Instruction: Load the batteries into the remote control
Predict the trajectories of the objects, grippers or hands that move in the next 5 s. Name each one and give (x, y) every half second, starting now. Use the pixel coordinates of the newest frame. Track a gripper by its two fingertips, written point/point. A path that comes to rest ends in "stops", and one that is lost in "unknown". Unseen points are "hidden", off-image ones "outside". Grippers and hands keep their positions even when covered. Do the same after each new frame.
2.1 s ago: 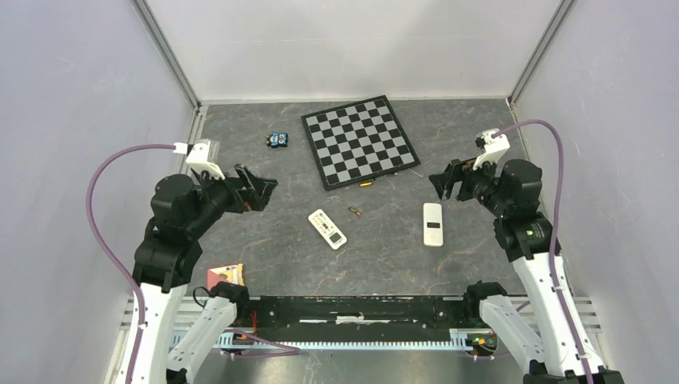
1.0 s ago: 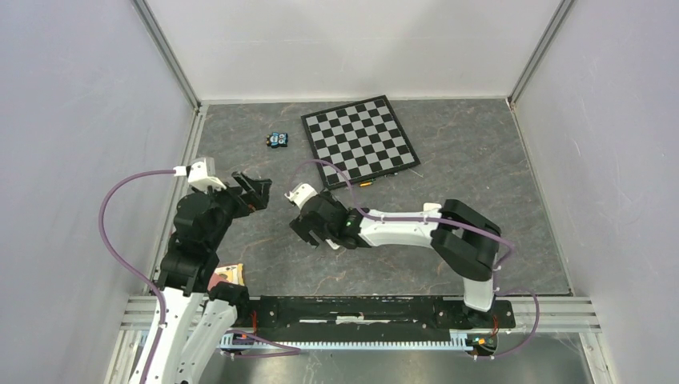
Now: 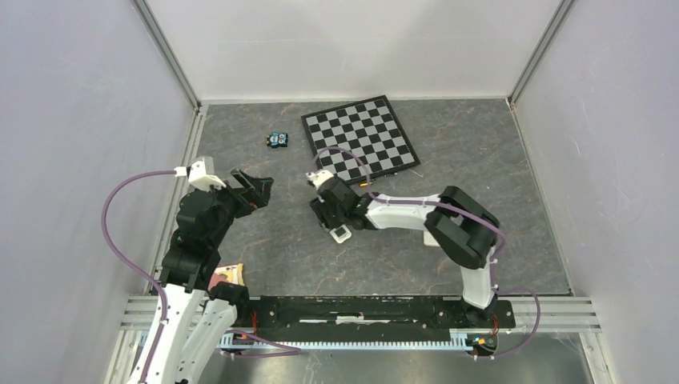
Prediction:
white and beige remote control: (331, 224) (341, 192) (338, 177) (335, 163) (336, 164) (341, 177) (352, 197) (354, 196) (356, 180) (360, 176) (362, 175)
beige battery cover: hidden hidden hidden (332, 151) (334, 152) (343, 167) (357, 191) (362, 190) (369, 174) (374, 171) (376, 171)
robot's left gripper: (246, 188)/(270, 178) (291, 178)/(305, 179) (327, 180)/(333, 185) (343, 180)/(345, 181) (345, 184)/(349, 187) (338, 189)/(350, 196) (338, 203)/(349, 215) (335, 203)/(348, 220) (333, 179)/(354, 193) (336, 169)/(342, 173) (349, 176)/(350, 178)
robot's right gripper: (323, 221)/(335, 212) (329, 163)/(333, 160) (332, 155)/(328, 154) (332, 154)/(328, 153) (334, 157)/(330, 154) (337, 145)/(358, 138) (350, 182)/(369, 174) (351, 186)/(355, 184) (364, 164)/(367, 162) (374, 158)/(375, 156) (378, 158)/(378, 157)

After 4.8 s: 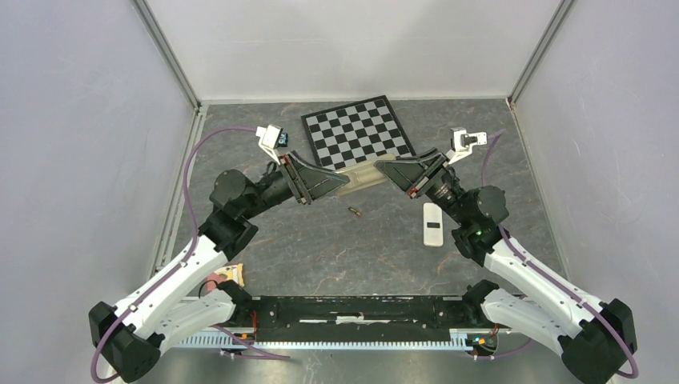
white and beige remote control: (362, 175) (362, 175) (362, 177) (361, 198) (354, 229) (351, 242) stops
beige battery cover: (376, 171) (376, 171) (376, 173) (373, 195) (364, 230) (360, 243) stops
robot's left gripper: (347, 175)/(349, 177) (352, 177)/(353, 178) (353, 177)/(354, 177) (352, 193)/(355, 193) (347, 230)/(352, 229) (343, 241)/(347, 239) stops
robot's right gripper: (377, 160)/(377, 158) (377, 157)/(377, 156) (376, 162)/(375, 161) (370, 170)/(385, 169) (379, 222)/(389, 220) (372, 239)/(378, 239) (366, 241)/(371, 240) (365, 240)/(369, 240) (364, 241)/(368, 241) stops

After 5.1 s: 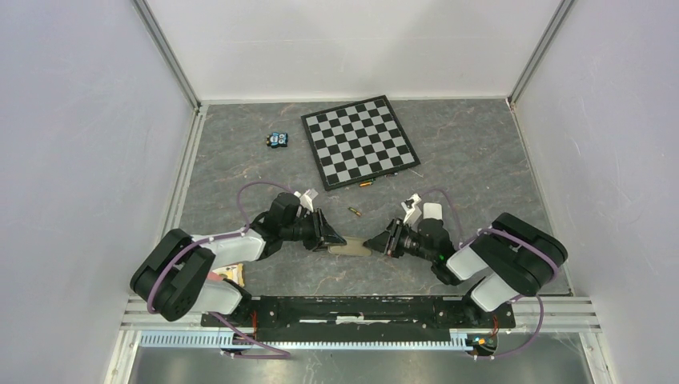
white and beige remote control: (349, 246) (348, 244) (348, 242) (346, 243) (344, 240) (341, 237) (338, 233) (338, 209) (338, 198) (338, 199) (330, 204)
beige battery cover: (359, 246) (358, 242) (358, 237) (363, 227) (364, 226) hidden hidden hidden hidden hidden (364, 226)
robot's left gripper: (341, 245)/(345, 243) (340, 243)/(344, 241) (340, 242)/(344, 240) (338, 243)/(343, 241) (336, 238)/(340, 239) (334, 234)/(336, 239) (328, 223)/(332, 239) (336, 190)/(342, 199) (335, 183)/(338, 193) (336, 182)/(337, 184) (331, 191)/(333, 194)
robot's right gripper: (362, 244)/(365, 244) (361, 240)/(364, 240) (362, 228)/(366, 227) (363, 215)/(372, 213) (357, 236)/(365, 216) (351, 253)/(348, 228) (343, 249)/(342, 243) (337, 230)/(337, 224) (337, 221)/(336, 217) (336, 221)/(335, 217) (353, 204)/(364, 187)

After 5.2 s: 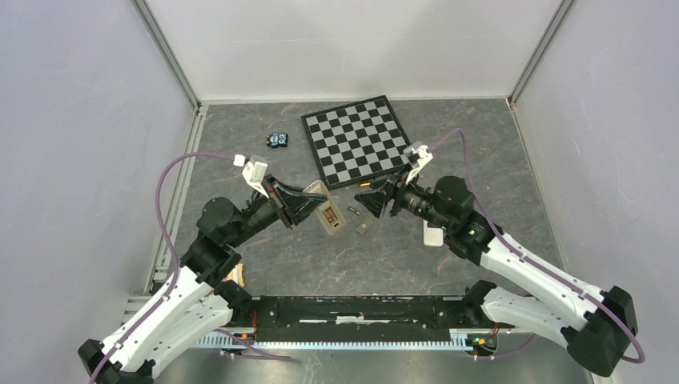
white and beige remote control: (325, 207) (313, 207) (307, 208) (304, 209) (302, 210) (301, 209) (298, 206) (293, 205) (291, 206) stops
robot's left gripper: (323, 191)/(325, 194) (307, 193)/(311, 195) (307, 194)/(311, 195) (300, 194)/(304, 195) (299, 194)/(303, 195) (298, 194)/(302, 195) (295, 192)/(300, 193) (290, 189)/(295, 190) (286, 193)/(291, 193) stops
robot's right gripper: (356, 194)/(370, 183) (354, 199)/(366, 192) (354, 197)/(371, 190) (353, 204)/(358, 202) (349, 206)/(353, 203) (348, 213)/(349, 212) (353, 225)/(354, 216) (342, 205)/(350, 199) (349, 201)/(350, 202) (356, 201)/(357, 201) (360, 198)/(366, 200)

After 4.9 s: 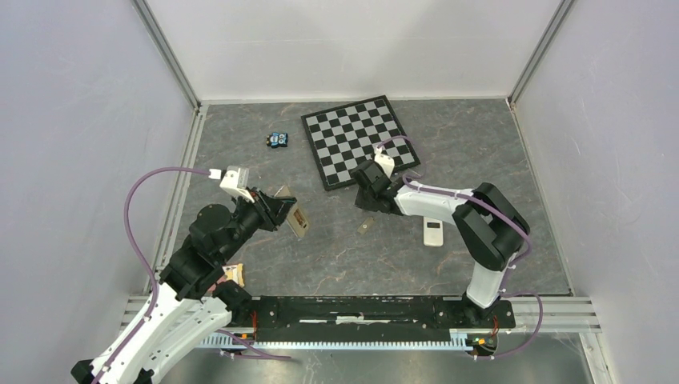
white and beige remote control: (293, 211) (293, 212) (293, 212) (293, 212) (293, 212) (293, 212) (301, 213) (315, 214) (329, 213) (338, 211) (338, 210)
black and gold battery: hidden hidden hidden (367, 210) hidden hidden hidden hidden hidden (347, 201) (342, 210)
robot's left gripper: (289, 196)/(294, 197) (289, 197)/(294, 197) (290, 197)/(294, 198) (290, 197)/(294, 197) (289, 197)/(294, 197) (289, 197)/(294, 197) (292, 197)/(297, 198) (312, 200)/(316, 200) (330, 195)/(333, 195) stops
robot's right gripper: (359, 201)/(364, 202) (369, 201)/(380, 204) (370, 201)/(378, 204) (374, 201)/(375, 201) (370, 201)/(378, 203) (367, 204)/(369, 205) (374, 202)/(374, 202) (384, 185)/(384, 185) (360, 187)/(360, 187) (346, 201)/(346, 201) (342, 206)/(342, 206)

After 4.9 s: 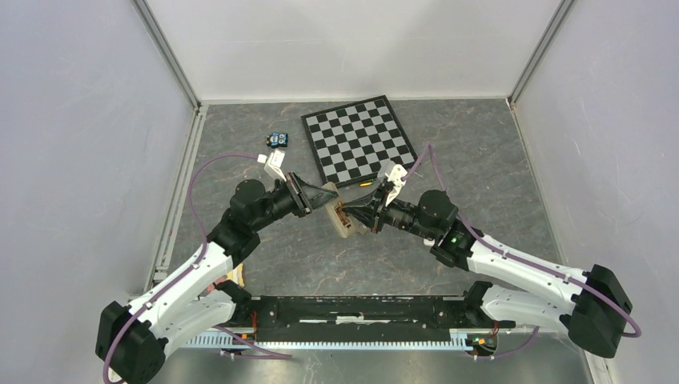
robot's right gripper: (342, 205)/(342, 205) (341, 209)/(341, 209) (342, 209)/(342, 208) (341, 212)/(344, 208) (342, 218)/(358, 201) (341, 212)/(359, 207) (340, 211)/(353, 219) (339, 207)/(349, 221) (338, 200)/(345, 216) stops

